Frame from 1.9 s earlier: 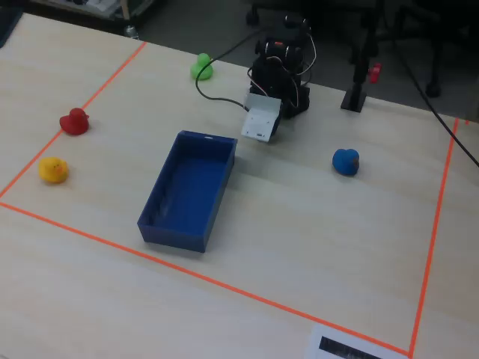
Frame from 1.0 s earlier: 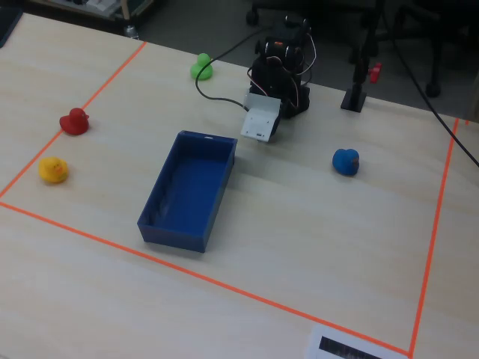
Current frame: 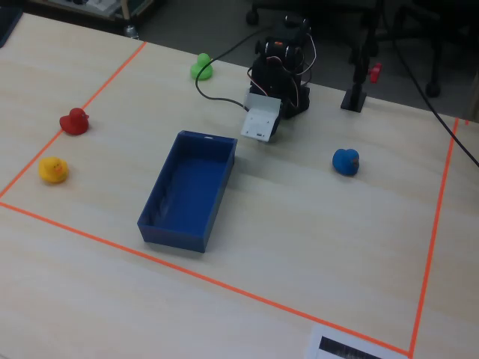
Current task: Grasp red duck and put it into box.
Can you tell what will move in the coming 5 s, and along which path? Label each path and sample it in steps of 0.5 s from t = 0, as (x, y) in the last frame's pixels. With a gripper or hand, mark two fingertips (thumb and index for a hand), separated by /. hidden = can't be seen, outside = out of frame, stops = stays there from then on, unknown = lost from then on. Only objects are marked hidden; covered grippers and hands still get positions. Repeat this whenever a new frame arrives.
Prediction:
human hand: outside outside outside outside outside outside (478, 122)/(472, 132) (477, 145)/(468, 161) (473, 153)/(455, 171) (467, 160)/(448, 173) (462, 168)/(442, 176)
gripper: (261, 142)/(262, 142) (261, 142)/(262, 142) (261, 142)/(262, 142) (253, 134)/(253, 134) (164, 81)/(164, 81) (82, 63)/(81, 69) (49, 70)/(46, 82) (66, 88)/(64, 104) (73, 105)/(72, 124) (58, 106)/(56, 125) (62, 106)/(60, 125)

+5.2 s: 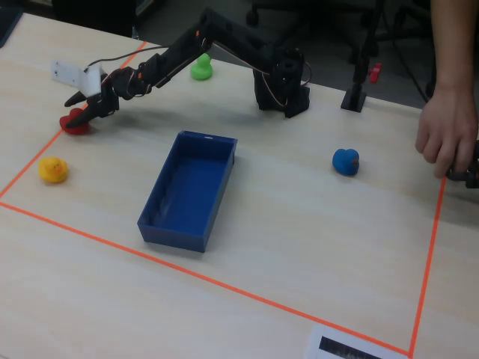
red rubber duck: (75, 122) (78, 117) (82, 111) (103, 106) (171, 124) (201, 148) (196, 173) (204, 183) stops
gripper: (61, 106)/(60, 122) (64, 108)/(64, 110) (61, 110)/(60, 112) (81, 100)/(81, 102) (157, 125)/(159, 127) (183, 154)/(186, 156) (177, 181)/(180, 183) (177, 185)/(190, 194) (204, 138)/(204, 138) (255, 137)/(255, 137) (259, 145)/(259, 145)

